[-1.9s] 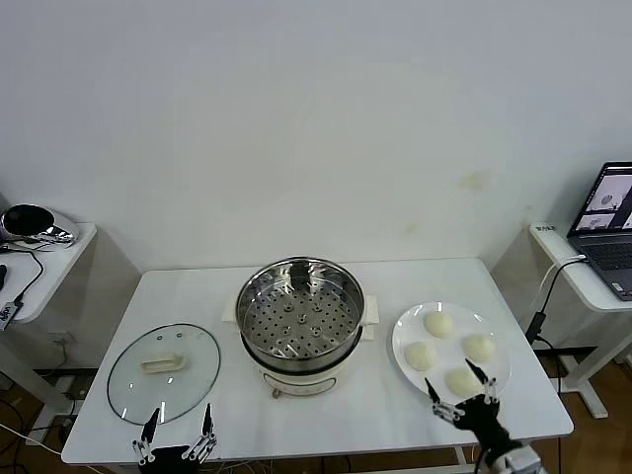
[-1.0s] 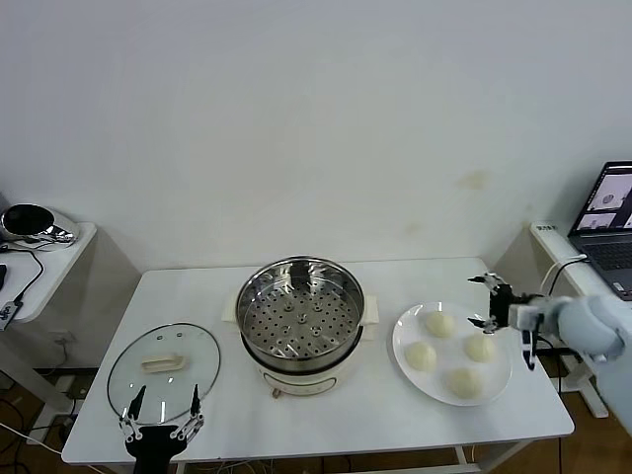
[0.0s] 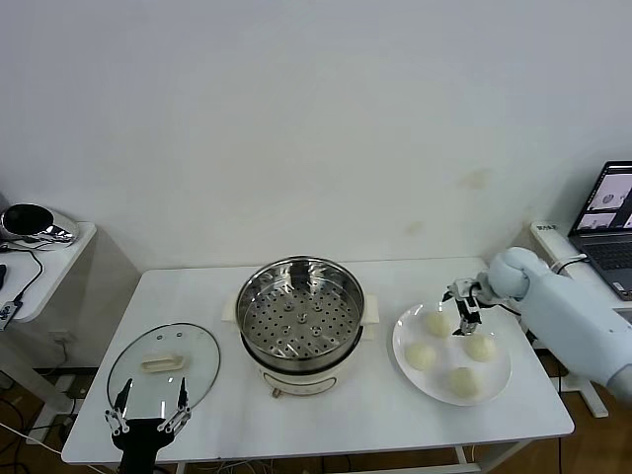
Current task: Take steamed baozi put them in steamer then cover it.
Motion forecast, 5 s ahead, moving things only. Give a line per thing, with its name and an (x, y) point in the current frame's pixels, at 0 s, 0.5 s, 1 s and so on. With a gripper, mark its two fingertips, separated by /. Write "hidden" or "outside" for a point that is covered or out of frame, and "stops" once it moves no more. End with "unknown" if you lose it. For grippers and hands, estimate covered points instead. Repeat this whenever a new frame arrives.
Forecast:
white baozi: (438, 324) (438, 324) (439, 323) (410, 310) (360, 291) (310, 272) (299, 280) (298, 287) stops
robot's left gripper: (129, 378)/(182, 376) (129, 378)/(182, 377) (129, 378)/(182, 376) (132, 377)/(184, 376) (130, 372)/(182, 371) (122, 368)/(176, 365) stops
robot's right gripper: (441, 305)/(450, 336) (437, 309)/(445, 337) (439, 314)/(445, 335) (429, 274)/(436, 297) (358, 227)/(371, 251) (291, 262)/(313, 278) (288, 281)/(313, 289) (283, 281)/(316, 287) (309, 247)/(342, 267) (410, 267)/(431, 301) (434, 317)/(450, 353)

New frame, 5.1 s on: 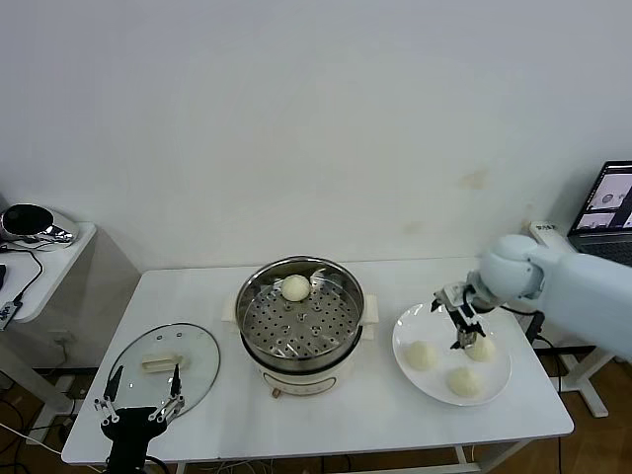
white baozi: (420, 355) (420, 355) (421, 350) (423, 345) (391, 305) (351, 258) (286, 296) (263, 318) stops
robot's left gripper: (120, 365)/(175, 363) (117, 366)/(171, 364) (118, 367)/(172, 365) (118, 366)/(173, 364) (126, 361)/(180, 360) (120, 354)/(175, 352) (119, 354)/(174, 351) (123, 354)/(177, 352) (125, 353)/(179, 351) (128, 356)/(182, 356) (127, 362)/(181, 361)
robot's right gripper: (433, 323)/(449, 358) (420, 335)/(434, 369) (414, 342)/(425, 370) (422, 335)/(430, 357) (410, 272)/(419, 296) (328, 254)/(336, 281) (280, 291)/(285, 317) (261, 301)/(266, 332) (297, 268)/(307, 303) (401, 283)/(419, 319) (455, 328)/(475, 364)

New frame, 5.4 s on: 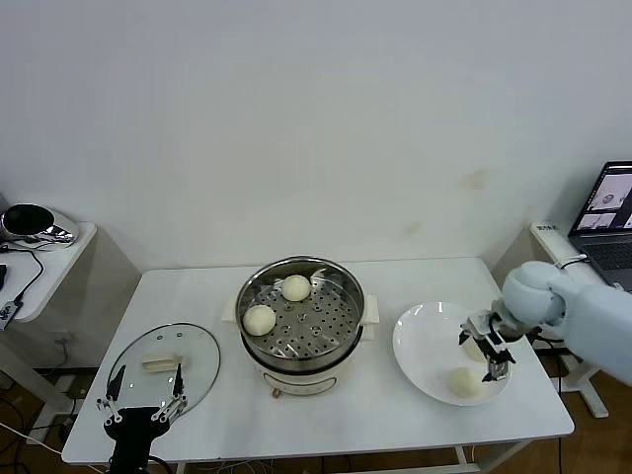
white baozi: (464, 382) (465, 380) (465, 379) (446, 327) (377, 271) (308, 300) (300, 331) (298, 338) stops
robot's left gripper: (123, 364)/(178, 363) (124, 364)/(178, 362) (124, 364)/(179, 362) (125, 360)/(180, 359) (122, 358)/(177, 356) (117, 359)/(172, 356) (115, 358)/(171, 355) (116, 356)/(172, 353) (127, 353)/(182, 351) (133, 357)/(187, 357) (128, 361)/(182, 360)
robot's right gripper: (463, 353)/(483, 389) (459, 368)/(476, 402) (460, 369)/(472, 394) (440, 299)/(450, 323) (348, 256)/(362, 281) (290, 308)/(314, 324) (283, 334)/(313, 343) (285, 310)/(323, 324) (379, 268)/(402, 301) (459, 299)/(474, 335) (480, 323)/(491, 357)

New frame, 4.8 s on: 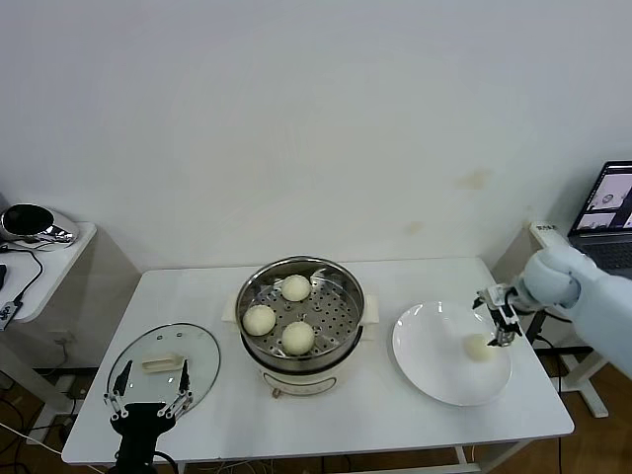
white baozi: (480, 347) (480, 347) (480, 346) (463, 312) (392, 258) (359, 278) (327, 298) (327, 301) stops
robot's left gripper: (129, 360)/(184, 359) (128, 360)/(183, 360) (127, 360)/(182, 359) (132, 358)/(186, 357) (134, 357)/(188, 356) (127, 357)/(181, 355) (127, 356)/(181, 354) (127, 355)/(181, 354) (123, 356)/(177, 353) (120, 366)/(173, 364) (113, 371)/(149, 390)
robot's right gripper: (477, 314)/(489, 349) (478, 330)/(488, 363) (476, 336)/(483, 359) (461, 293)/(466, 317) (383, 247)/(387, 274) (326, 273)/(331, 299) (326, 289)/(331, 314) (324, 285)/(331, 319) (327, 262)/(324, 300) (360, 223)/(332, 256) (511, 283)/(468, 291)

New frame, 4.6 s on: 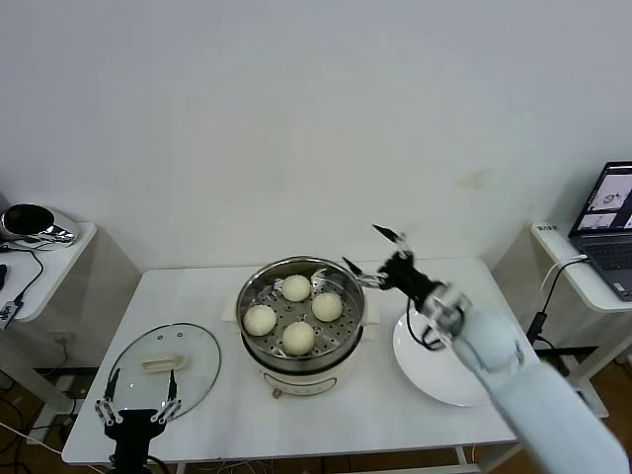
glass lid with cream handle: (164, 373) (164, 373) (164, 373) (164, 373) (164, 373) (156, 371) (132, 350) (128, 328) (203, 304) (266, 293) (299, 297)
robot's left gripper: (118, 367)/(171, 368) (118, 368)/(147, 390) (136, 355)/(146, 380) (149, 333)/(154, 358) (157, 329)/(161, 347) (155, 336)/(156, 339) (123, 327)/(124, 330) (107, 284)/(110, 287) (190, 263)/(192, 266) (262, 247)/(263, 250) (293, 252)/(293, 255)
robot's right gripper: (378, 226)/(346, 255) (537, 299)/(491, 304) (584, 336)/(533, 332) (598, 352)/(545, 346) (598, 359)/(545, 352) (591, 359)/(538, 353) (574, 351)/(523, 348) (546, 347)/(497, 346) (523, 345)/(476, 345) (513, 346)/(467, 347) (510, 347)/(464, 349)

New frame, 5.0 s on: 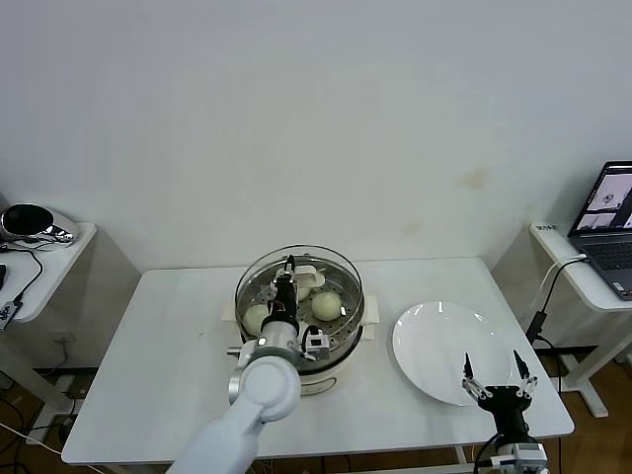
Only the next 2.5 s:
robot's left gripper: (293, 252)/(293, 255) (295, 265)/(295, 268) (296, 267)/(296, 270) (299, 268)/(301, 280) (273, 265)/(288, 293) (187, 325)/(233, 341)
robot's right gripper: (510, 347)/(464, 349) (507, 347)/(462, 350) (507, 349)/(462, 351) (504, 349)/(458, 352) (499, 351)/(454, 355) (476, 357)/(433, 364)

